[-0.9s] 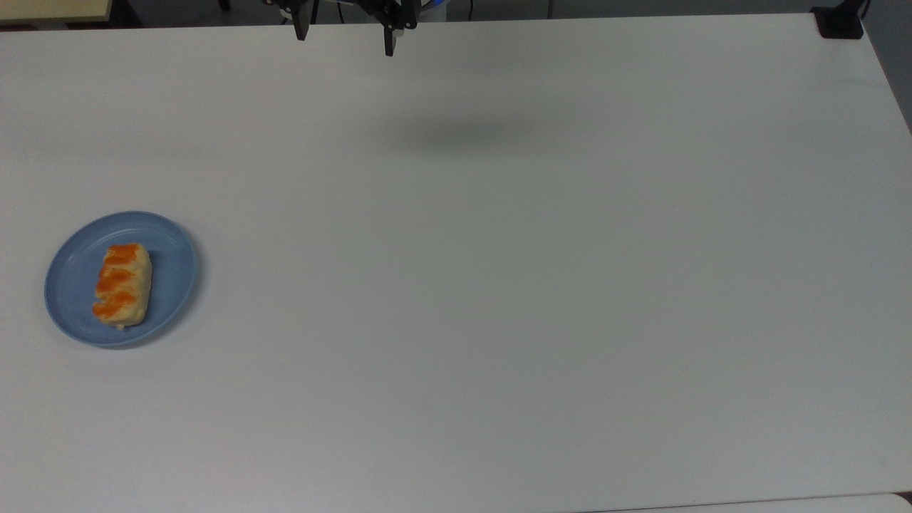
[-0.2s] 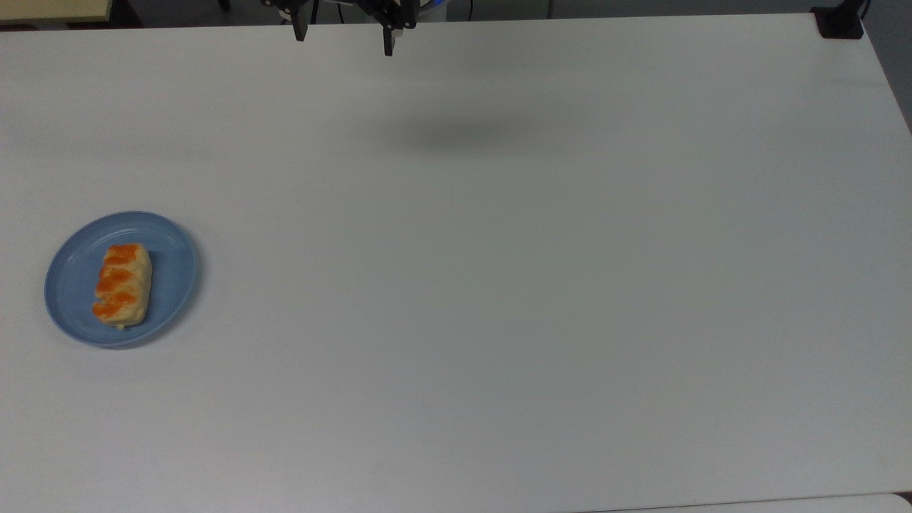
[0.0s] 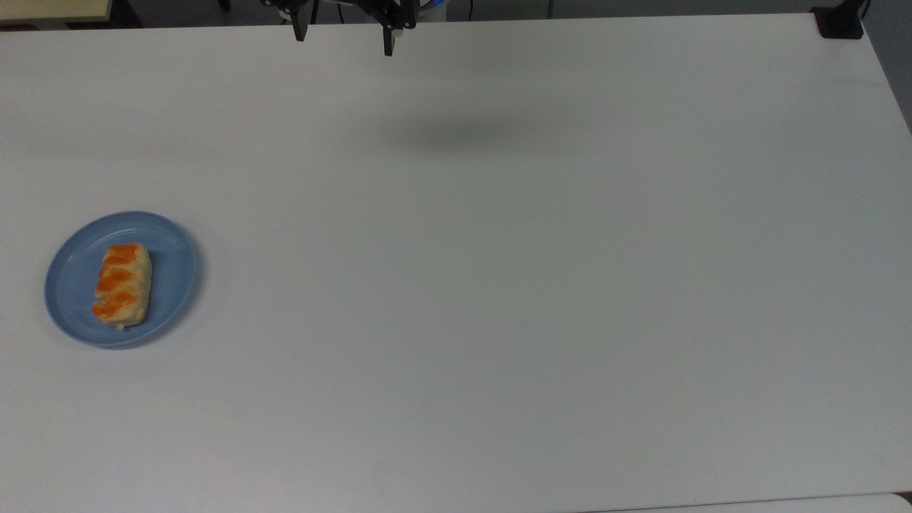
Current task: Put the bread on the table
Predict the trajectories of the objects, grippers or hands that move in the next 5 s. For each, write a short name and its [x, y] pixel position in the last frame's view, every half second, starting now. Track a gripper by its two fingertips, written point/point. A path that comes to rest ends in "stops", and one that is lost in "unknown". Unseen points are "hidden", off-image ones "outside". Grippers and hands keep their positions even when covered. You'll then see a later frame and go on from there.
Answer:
golden bread pastry: [123, 285] [123, 285] [123, 285] [123, 285] [123, 285] [122, 287] [116, 282] [201, 289] [309, 300] [325, 298] [325, 298]
gripper: [306, 35]/[386, 49] [257, 61]/[337, 69] [121, 124]/[200, 134] [71, 208]/[143, 221] [83, 257]/[150, 269] [97, 283]/[150, 292] [95, 287]/[126, 293] [177, 289]/[210, 293] [296, 298]/[330, 302] [286, 284]/[353, 291] [292, 154]/[369, 163]

